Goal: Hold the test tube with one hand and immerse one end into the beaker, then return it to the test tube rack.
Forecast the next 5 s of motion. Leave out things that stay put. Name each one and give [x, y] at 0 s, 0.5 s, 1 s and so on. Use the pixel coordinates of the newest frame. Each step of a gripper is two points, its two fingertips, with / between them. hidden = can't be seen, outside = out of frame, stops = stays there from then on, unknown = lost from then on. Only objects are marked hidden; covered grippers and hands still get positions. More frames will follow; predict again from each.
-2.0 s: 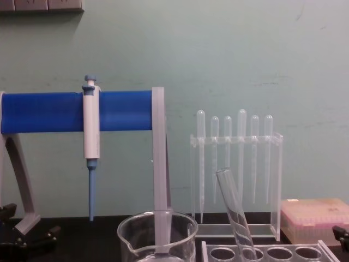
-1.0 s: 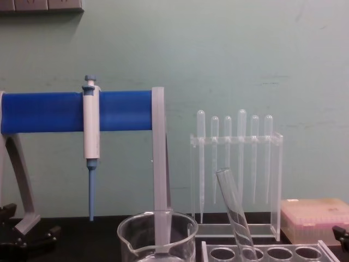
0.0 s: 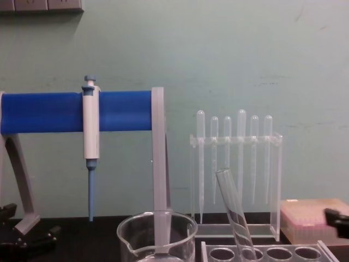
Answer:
glass test tube: [244, 240] [244, 240] [244, 240] [244, 240] [247, 221] [256, 174] [264, 147] stops
robot's right gripper: [331, 218]/outside [250, 226]/[280, 192] [218, 227]/[246, 195] [214, 222]/[234, 200] [226, 203]/[234, 196] [245, 124]/[254, 120] [255, 109]/[264, 106] stops

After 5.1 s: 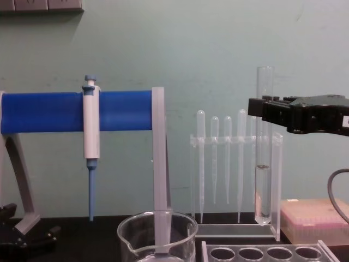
glass test tube: [264, 146] [264, 146] [264, 146] [264, 146] [264, 146] [264, 146] [231, 152] [190, 160] [157, 176] [161, 216] [163, 220]
robot's right gripper: [255, 108]/[264, 105] [255, 108]/[264, 105] [255, 108]/[264, 105] [255, 108]/[264, 105] [255, 108]/[264, 105] [255, 108]/[264, 105] [237, 86]/[247, 84] [159, 86]/[169, 83] [145, 145]/[155, 141] [150, 186]/[160, 181] [152, 186]/[162, 181]

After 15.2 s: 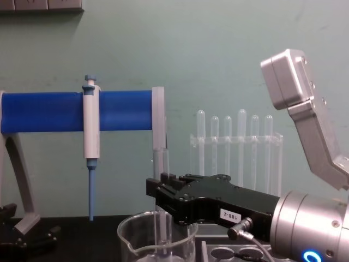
glass test tube: [163, 220] [163, 220] [163, 220] [163, 220] [160, 202] [170, 160] [220, 135] [267, 175] [256, 194] [245, 214] [242, 234]
robot's right gripper: [152, 187]/[162, 182] [152, 187]/[162, 182] [152, 187]/[162, 182] [152, 187]/[162, 182] [152, 186]/[162, 181] [146, 115]/[157, 112] [224, 77]/[235, 75] [260, 140]/[271, 136] [243, 154]/[253, 150] [227, 178]/[237, 174] [215, 203]/[228, 196]

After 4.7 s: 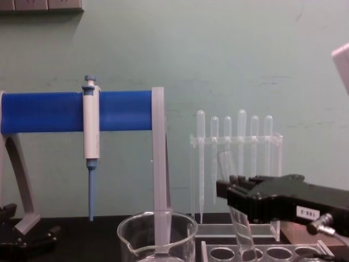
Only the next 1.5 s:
glass test tube: [242, 225] [242, 240] stops
robot's right gripper: [222, 189]/[232, 184] [212, 209]/[231, 199] [274, 232]/[315, 215] outside

